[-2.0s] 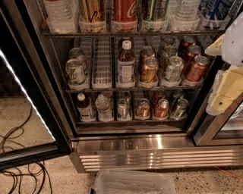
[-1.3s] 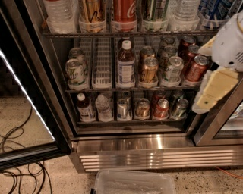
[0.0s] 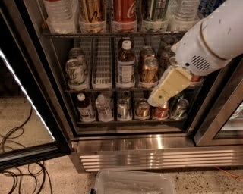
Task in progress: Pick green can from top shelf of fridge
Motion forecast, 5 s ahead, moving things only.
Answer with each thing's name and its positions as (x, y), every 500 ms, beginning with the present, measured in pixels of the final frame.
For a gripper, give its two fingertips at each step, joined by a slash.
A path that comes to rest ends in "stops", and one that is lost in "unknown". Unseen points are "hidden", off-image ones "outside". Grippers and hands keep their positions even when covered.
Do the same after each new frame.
robot gripper: (153, 102)/(172, 49) (130, 91)/(165, 44) (119, 81)/(162, 38) (115, 71)/(161, 32) (109, 56)/(161, 18) (109, 56)/(163, 18) (107, 56)/(166, 17) (106, 52)/(169, 16) (103, 47)/(166, 11) (110, 35)/(168, 4) (117, 26)/(173, 1)

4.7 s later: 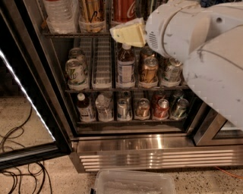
robot gripper: (112, 31)/(169, 2) (119, 23)/(175, 1) (126, 16)/(181, 0) (124, 18)/(174, 0) (124, 18)/(170, 0) (127, 18)/(169, 1) (129, 19)/(170, 2) (131, 18)/(172, 1) (136, 11)/(178, 0) (137, 8)/(181, 0) (138, 8)/(180, 0)

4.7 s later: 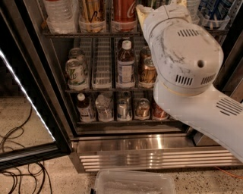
robot gripper: (138, 7)/(182, 0) (137, 8)/(179, 1) (137, 9)/(177, 1) (137, 10)/(175, 2) (138, 11)/(173, 2) (137, 11)/(172, 3) (138, 7)/(172, 1) (139, 2)/(171, 0) (139, 2)/(169, 0) (139, 2)/(168, 0) (139, 2)/(167, 0)

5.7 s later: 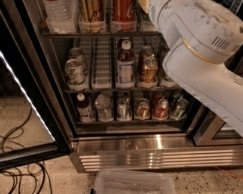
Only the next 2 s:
green can: (153, 2) (154, 6) (147, 27) (137, 55) (127, 84)
robot gripper: (139, 0)/(167, 0) (139, 0)/(167, 0) (133, 21)/(161, 18) (123, 52)/(151, 45) (113, 84)/(142, 72)

